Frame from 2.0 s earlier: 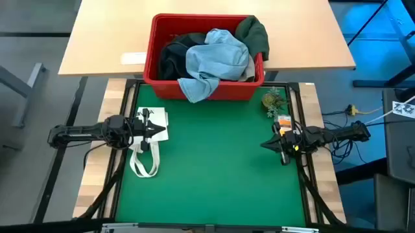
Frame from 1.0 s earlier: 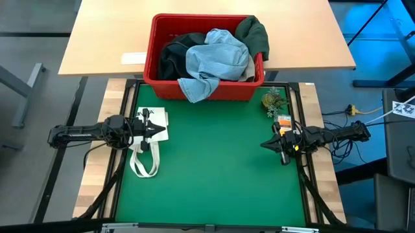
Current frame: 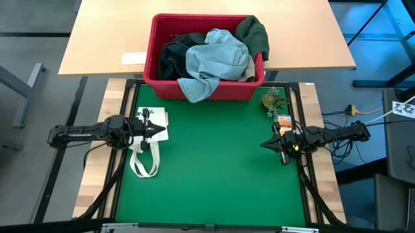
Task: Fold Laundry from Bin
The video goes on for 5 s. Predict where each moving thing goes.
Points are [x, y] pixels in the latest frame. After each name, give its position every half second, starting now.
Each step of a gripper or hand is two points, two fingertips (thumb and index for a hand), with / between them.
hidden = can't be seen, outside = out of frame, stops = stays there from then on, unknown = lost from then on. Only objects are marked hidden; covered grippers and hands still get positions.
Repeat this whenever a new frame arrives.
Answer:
left gripper: [166, 128]/[166, 128] [164, 119]/[164, 121] [161, 110]/[163, 115] [165, 108]/[166, 114] [176, 105]/[178, 112] [193, 103]/[196, 111] [191, 105]/[195, 114] [192, 102]/[196, 111] [193, 100]/[196, 106] [193, 98]/[197, 102] [194, 86]/[197, 89]

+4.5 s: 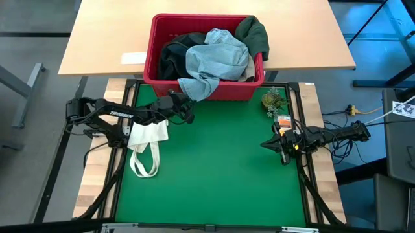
light blue jeans: [215, 63] [214, 65] [213, 67] [212, 65] [210, 62] [207, 61] [206, 61] [207, 61] [209, 62] [212, 66] [216, 70]
left gripper: [193, 98]/[197, 102] [194, 86]/[197, 89] [195, 74]/[197, 75] [190, 55]/[191, 57] [181, 35]/[182, 37] [168, 21]/[169, 23] [173, 20]/[174, 22] [174, 25]/[176, 27] [175, 29]/[177, 31] [180, 42]/[181, 43] [186, 56]/[186, 58]
right gripper: [260, 145]/[260, 144] [261, 143]/[261, 142] [262, 141]/[262, 140] [262, 140]/[262, 136] [263, 138]/[263, 131] [264, 132]/[264, 121] [249, 119]/[255, 107] [232, 104]/[237, 91] [229, 92]/[236, 80] [235, 78]/[240, 69] [243, 63]/[246, 57]

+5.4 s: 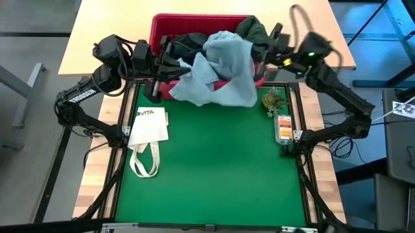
light blue jeans: [220, 74] [234, 83] [244, 98] [232, 104] [229, 112] [224, 118] [217, 121] [213, 122] stops
left gripper: [191, 68]/[191, 70] [184, 77]/[184, 79] [179, 108]/[179, 110] [174, 131]/[174, 133] [158, 147]/[156, 148] [143, 151]/[141, 152] [130, 158]/[129, 159] [126, 164]/[125, 165] stops
right gripper: [250, 50]/[250, 48] [277, 46]/[277, 43] [296, 83]/[295, 80] [275, 105]/[274, 102] [254, 127]/[253, 125] [234, 140]/[233, 137] [226, 148]/[223, 138] [239, 127]/[236, 116] [257, 93]/[253, 82] [265, 72]/[261, 62] [268, 68]/[264, 59]

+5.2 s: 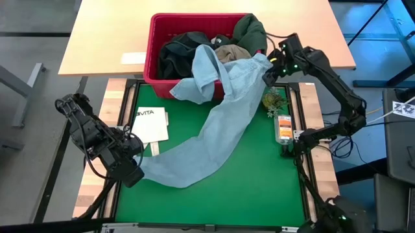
light blue jeans: [211, 121] [211, 121] [211, 121] [211, 121] [211, 121] [211, 121] [211, 122] [211, 121] [209, 121] [206, 125] [205, 129]
left gripper: [126, 165]/[124, 166] [126, 164]/[125, 166] [127, 164]/[126, 165] [127, 164]/[126, 165] [128, 164]/[126, 165] [127, 164]/[126, 165] [127, 164]/[126, 166] [128, 164]/[126, 165] [124, 167]/[123, 168] [114, 173]/[113, 174] [109, 179]/[107, 180]
right gripper: [269, 68]/[265, 58] [268, 67]/[264, 58] [267, 66]/[263, 57] [266, 65]/[262, 57] [264, 64]/[261, 56] [262, 62]/[260, 57] [261, 60]/[259, 58] [255, 61]/[253, 59] [251, 77]/[250, 75] [259, 101]/[258, 99] [266, 119]/[264, 117]
human hand: outside [314, 222]/[327, 219] [312, 217]/[327, 214] [310, 212]/[327, 208] [309, 208]/[326, 204] [312, 212]/[329, 208] [315, 215]/[331, 211] outside outside outside outside

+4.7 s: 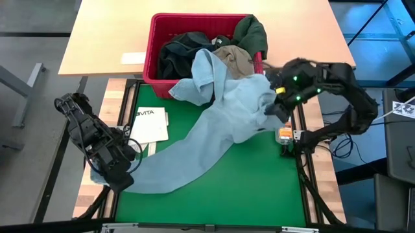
left gripper: [109, 176]/[108, 177] [108, 181]/[107, 182] [108, 186]/[106, 188] [108, 190]/[105, 192] [111, 188]/[105, 192] [125, 181]/[116, 189] [158, 178]/[148, 188] [179, 177]/[170, 188] [185, 175]/[176, 186] [183, 175]/[175, 185] [181, 175]/[174, 185]
right gripper: [265, 113]/[264, 111] [266, 124]/[265, 122] [267, 135]/[265, 133] [267, 144]/[266, 142] [267, 144]/[266, 142] [267, 144]/[265, 141] [267, 144]/[265, 141] [267, 144]/[265, 141] [264, 145]/[263, 137] [266, 154]/[265, 143] [266, 177]/[267, 165]

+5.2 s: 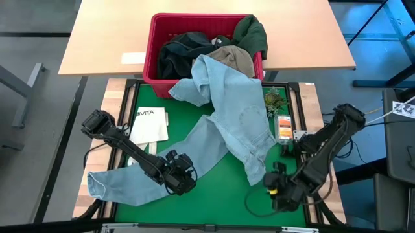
light blue jeans: [207, 133] [207, 133] [207, 133] [207, 133] [207, 133] [207, 133] [207, 133] [207, 134] [211, 138] [217, 145] [219, 151]
left gripper: [181, 175]/[173, 185] [181, 175]/[173, 185] [181, 175]/[173, 185] [181, 175]/[173, 185] [181, 175]/[173, 185] [180, 178]/[174, 185] [176, 183]/[174, 186] [178, 183]/[177, 185] [181, 188]/[179, 190] [178, 195]/[177, 197] [176, 198]/[175, 200]
right gripper: [265, 188]/[266, 175] [255, 187]/[260, 174] [251, 185]/[259, 173] [247, 186]/[257, 174] [245, 185]/[255, 174] [245, 182]/[251, 175] [251, 179]/[253, 176] [262, 176]/[263, 174] [274, 176]/[275, 174] [288, 180]/[288, 178] [294, 182]/[294, 180]

